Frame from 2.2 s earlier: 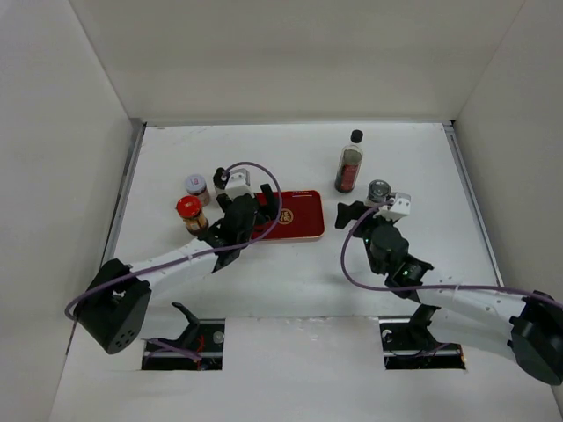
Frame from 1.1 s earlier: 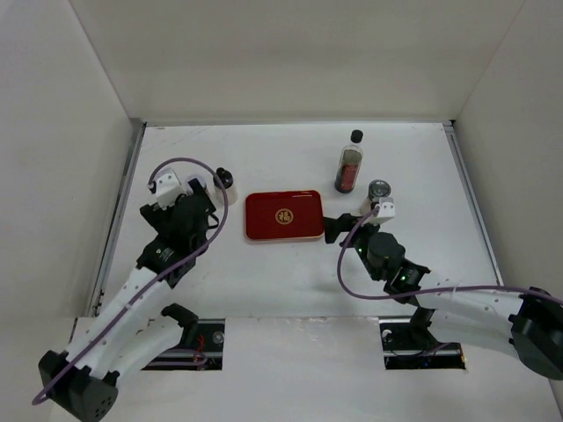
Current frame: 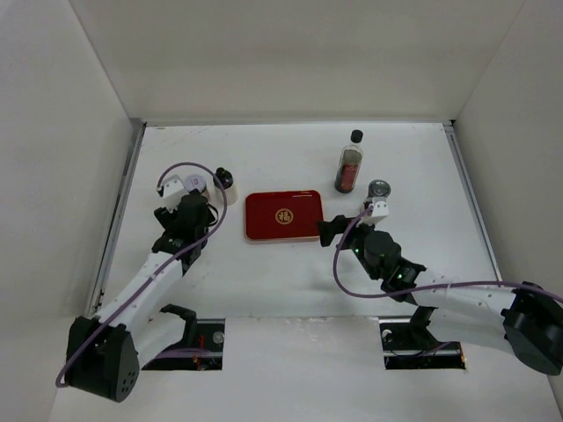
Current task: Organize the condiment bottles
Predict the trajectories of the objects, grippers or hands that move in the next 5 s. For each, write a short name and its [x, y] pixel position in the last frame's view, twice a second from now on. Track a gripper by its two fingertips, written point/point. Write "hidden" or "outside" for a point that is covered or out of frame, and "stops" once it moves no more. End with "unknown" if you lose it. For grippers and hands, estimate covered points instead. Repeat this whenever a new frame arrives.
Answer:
small white bottle with black cap: [225, 186] hidden [225, 186] hidden hidden hidden hidden hidden [257, 196] stops
robot's left gripper: [178, 220]/[199, 209] [237, 190]/[260, 187] [267, 186]/[288, 186] [269, 179]/[297, 178] [211, 171]/[240, 163] [210, 182]/[235, 176] [215, 179]/[233, 175] [242, 177]/[261, 176] [246, 188]/[264, 188] [238, 187]/[267, 184] [224, 201]/[251, 196]
robot's right gripper: [318, 221]/[343, 218] [319, 220]/[344, 218] [322, 216]/[347, 215] [322, 216]/[348, 215] [323, 216]/[348, 215] [320, 219]/[346, 219] [320, 219]/[346, 218] [320, 219]/[345, 219] [320, 219]/[346, 218] [331, 218]/[336, 218] [327, 168]/[336, 168]

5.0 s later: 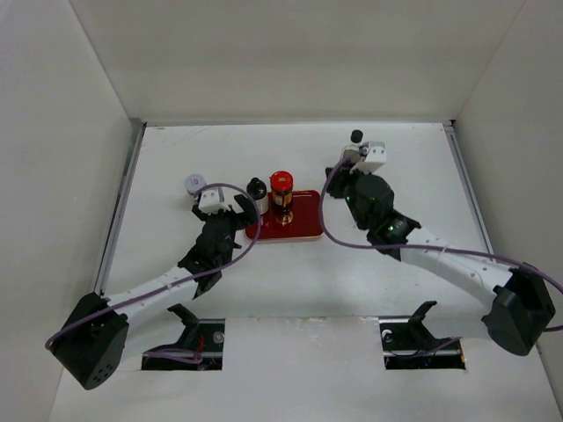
tall clear bottle with red label: [349, 164] [349, 164] [350, 164] [345, 165] [322, 175] [311, 181] stops
silver-capped shaker: hidden [375, 200] [375, 200] [375, 200] [375, 200] [375, 200] [375, 200] [375, 200] hidden [333, 215] [309, 217]
robot's right gripper: [327, 167]/[336, 168] [344, 125]/[374, 127] [353, 135]/[368, 135] [352, 137]/[364, 137] [315, 151]/[327, 148] [305, 155]/[319, 152] [336, 163]/[368, 165] [367, 184]/[396, 192] [360, 194]/[381, 198] [314, 211]/[335, 209] [298, 210]/[319, 206]

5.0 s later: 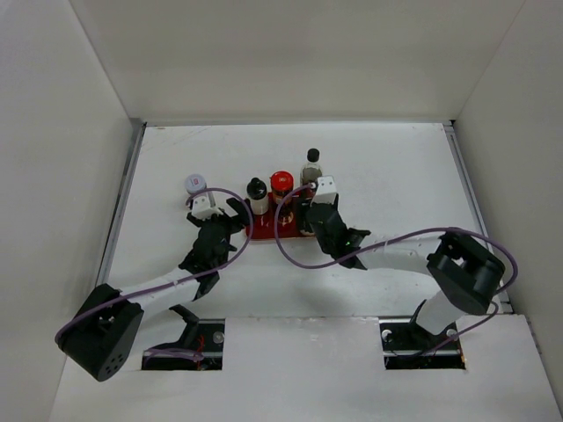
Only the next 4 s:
small white-lidded jar: [197, 190] [197, 190] hidden hidden hidden hidden hidden [266, 218] [266, 218]
robot's left gripper: [219, 207]/[247, 199] [209, 207]/[238, 196] [176, 192]/[203, 175] [182, 191]/[205, 179] [192, 207]/[211, 199] [243, 210]/[263, 209] [255, 211]/[275, 211] [245, 195]/[277, 191] [190, 215]/[215, 197]
robot's right gripper: [298, 210]/[319, 206] [304, 199]/[334, 196] [322, 214]/[350, 213] [320, 217]/[347, 215] [321, 217]/[348, 215] [322, 217]/[349, 216] [324, 216]/[351, 215] [330, 214]/[357, 214] [335, 213]/[360, 216]

